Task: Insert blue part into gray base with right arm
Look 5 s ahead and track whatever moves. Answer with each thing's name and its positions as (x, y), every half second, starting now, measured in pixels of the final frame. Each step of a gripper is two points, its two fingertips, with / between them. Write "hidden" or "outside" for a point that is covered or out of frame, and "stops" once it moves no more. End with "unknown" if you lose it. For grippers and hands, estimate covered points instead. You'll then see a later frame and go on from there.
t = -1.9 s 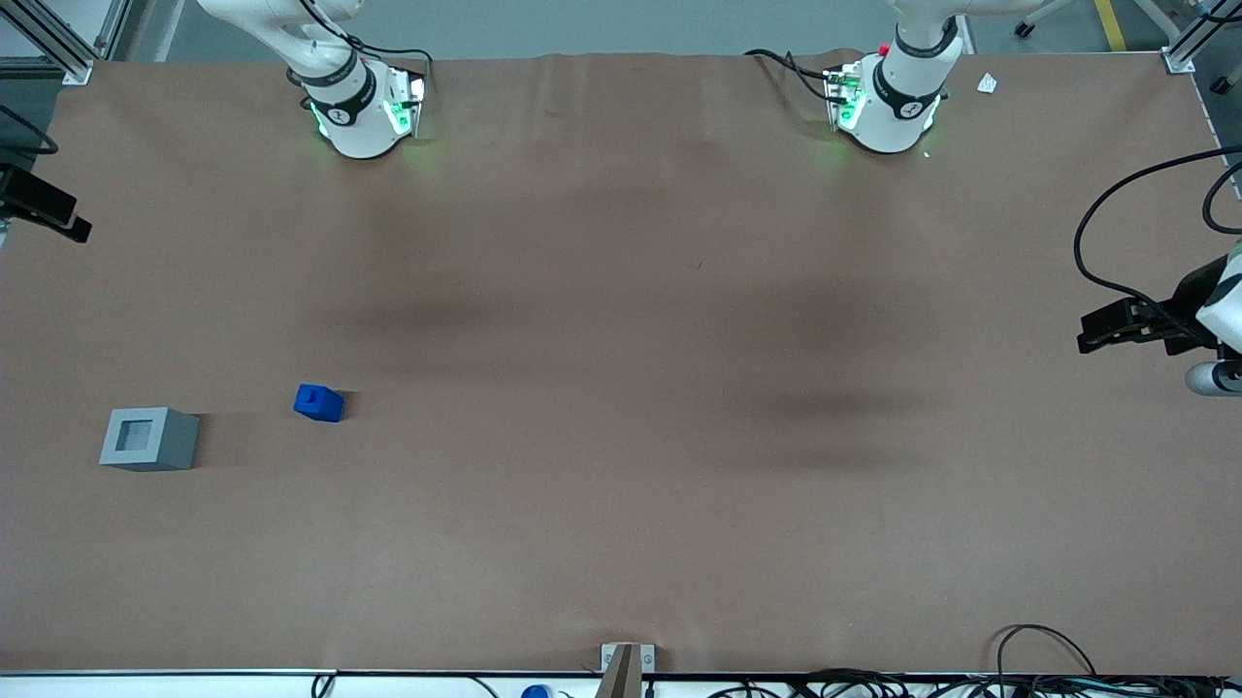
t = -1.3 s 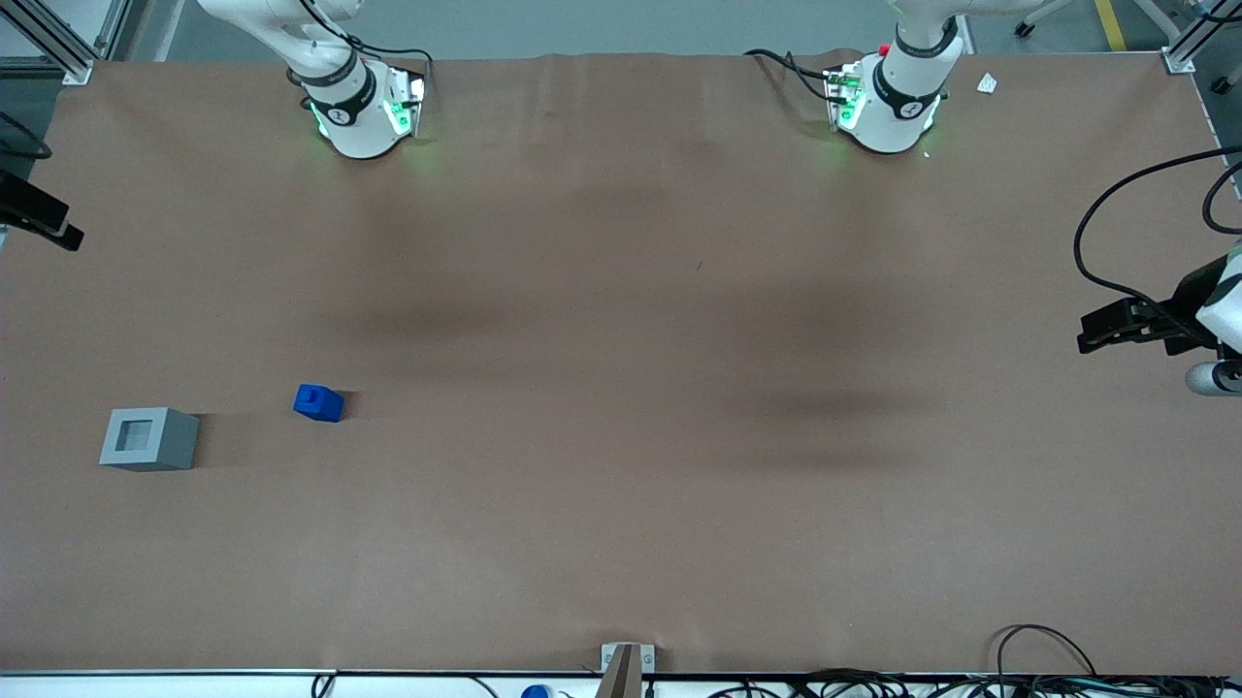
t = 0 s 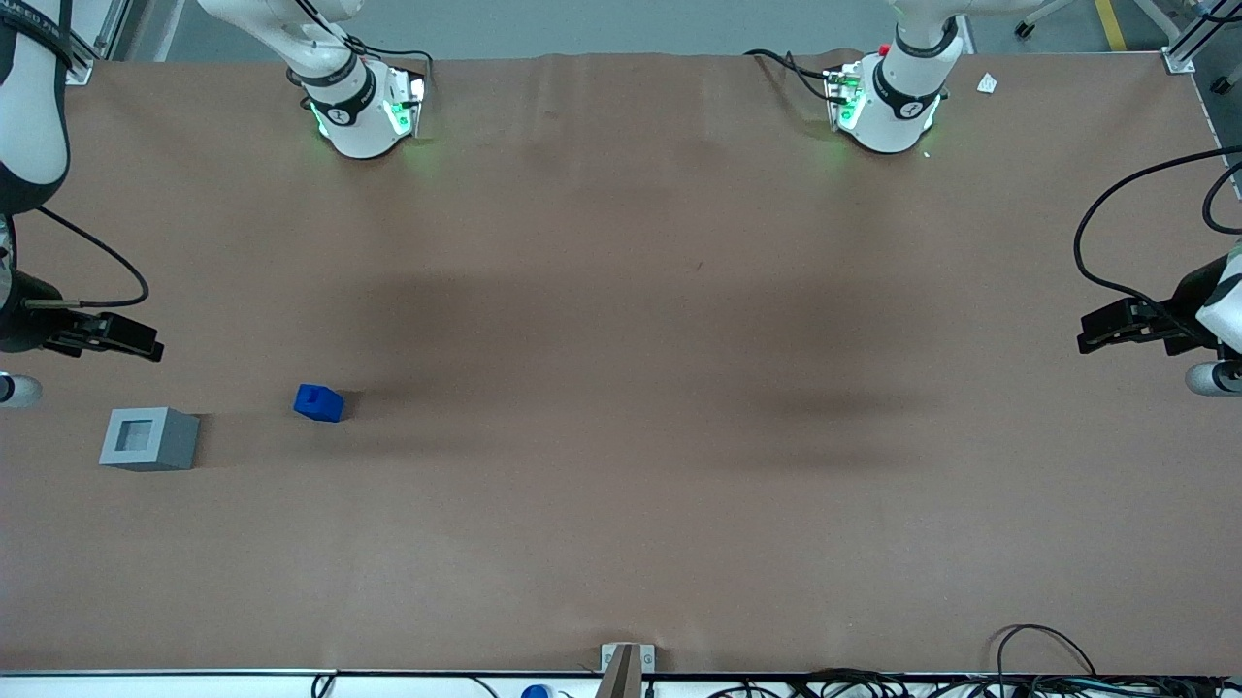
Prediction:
blue part: (318, 403) (318, 403) (318, 403) (318, 403) (318, 403) (318, 403) (318, 403) (318, 403) (310, 405) (238, 412) (161, 417)
gripper: (86, 350)/(158, 354) (124, 370)/(190, 376) (195, 385)/(252, 391) (259, 377)/(313, 379) (274, 390)/(326, 392) (277, 397)/(327, 401) (286, 396)/(331, 402) (294, 399)/(329, 404) (295, 403)/(321, 407) (213, 410)/(244, 415) (128, 413)/(159, 413)

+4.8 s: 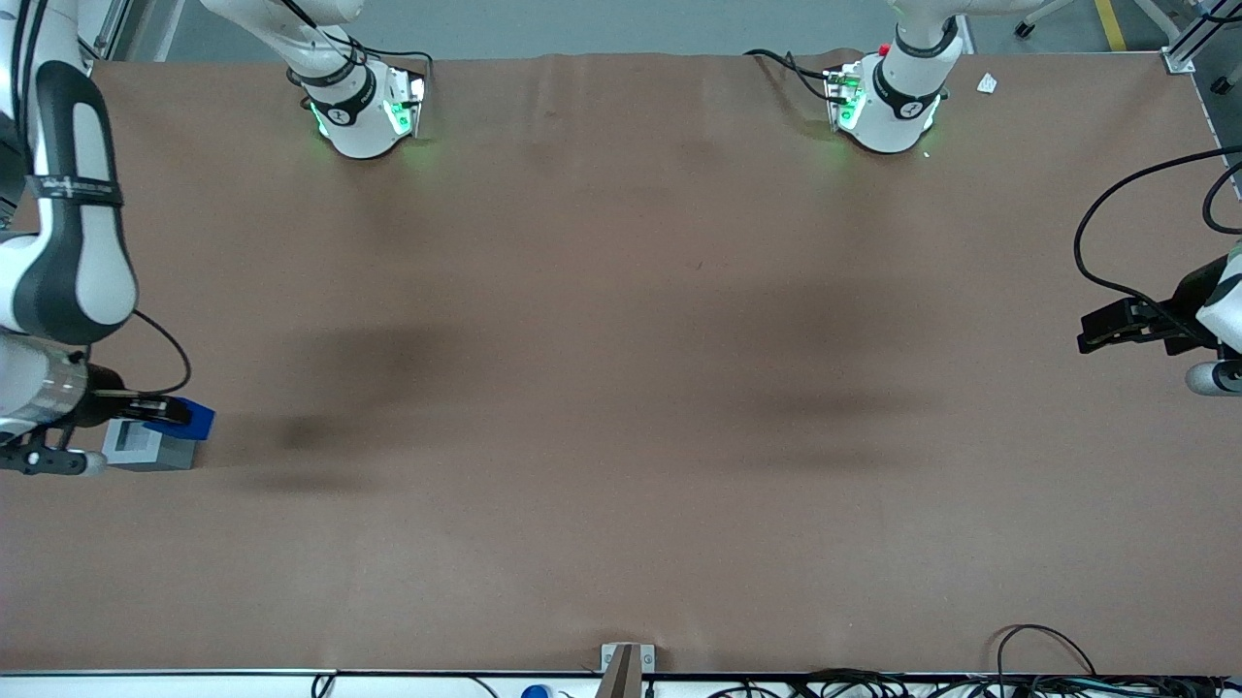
blue part: (180, 419) (128, 414) (119, 424) stops
gripper: (156, 415)/(187, 418) (104, 415)/(136, 413) (76, 430)/(108, 429) (85, 434)/(116, 434) (94, 433)/(124, 433) (89, 430)/(119, 431) (95, 425)/(124, 426) (93, 426)/(122, 425) (92, 431)/(122, 430) (99, 433)/(128, 432) (89, 435)/(133, 434)

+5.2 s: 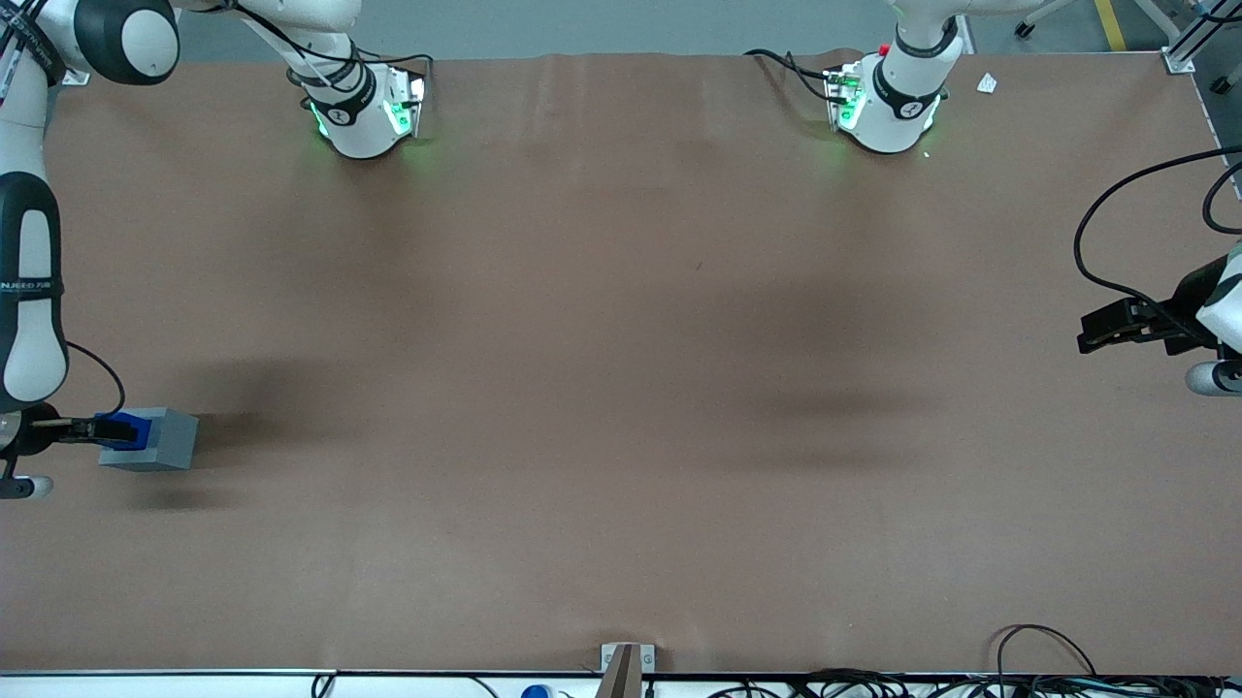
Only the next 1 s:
gripper: (77, 437)/(133, 436) (29, 436)/(92, 435) (24, 351)/(98, 347)

